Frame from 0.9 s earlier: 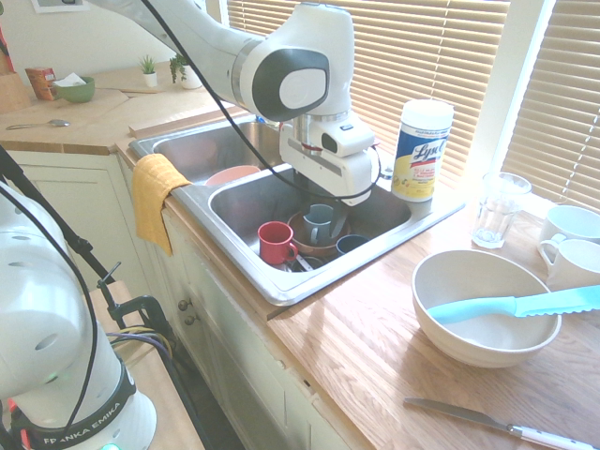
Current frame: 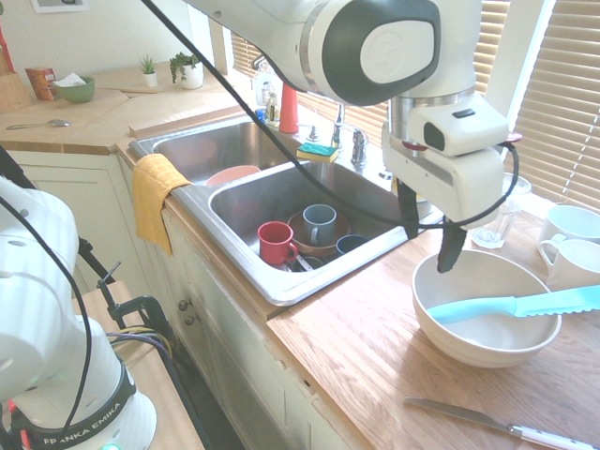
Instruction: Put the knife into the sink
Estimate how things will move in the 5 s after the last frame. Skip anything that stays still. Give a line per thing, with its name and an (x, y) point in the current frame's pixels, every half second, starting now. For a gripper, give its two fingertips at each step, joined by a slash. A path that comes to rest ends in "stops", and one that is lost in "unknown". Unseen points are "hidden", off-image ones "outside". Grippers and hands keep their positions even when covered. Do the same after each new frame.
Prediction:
light blue plastic knife: (520, 305) (520, 305) (520, 305) (520, 305) (520, 305) (520, 301) (517, 288) (522, 279) (514, 220) (415, 159) (359, 163)
gripper: (441, 260)/(410, 230) (489, 316)/(457, 274) (497, 320)/(472, 278) (508, 322)/(487, 281) (524, 329)/(502, 287) (518, 326)/(506, 301) (510, 316)/(505, 307) (516, 309)/(515, 309) (524, 253)/(524, 253) (414, 171)/(414, 171) (325, 172)/(325, 172)

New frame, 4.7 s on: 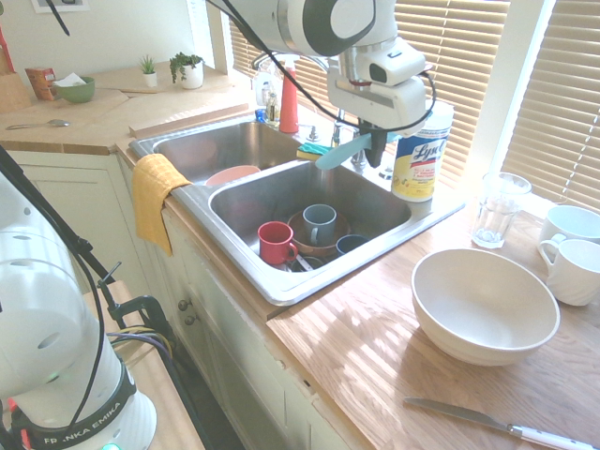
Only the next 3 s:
light blue plastic knife: (372, 141) (352, 174) (332, 206) (313, 238) (315, 243) (317, 249) (319, 253)
gripper: (379, 163)/(379, 163) (317, 192)/(317, 192) (306, 235)/(306, 235) (313, 251)/(313, 251) (307, 265)/(307, 265) (307, 272)/(303, 269) (324, 244)/(311, 236)

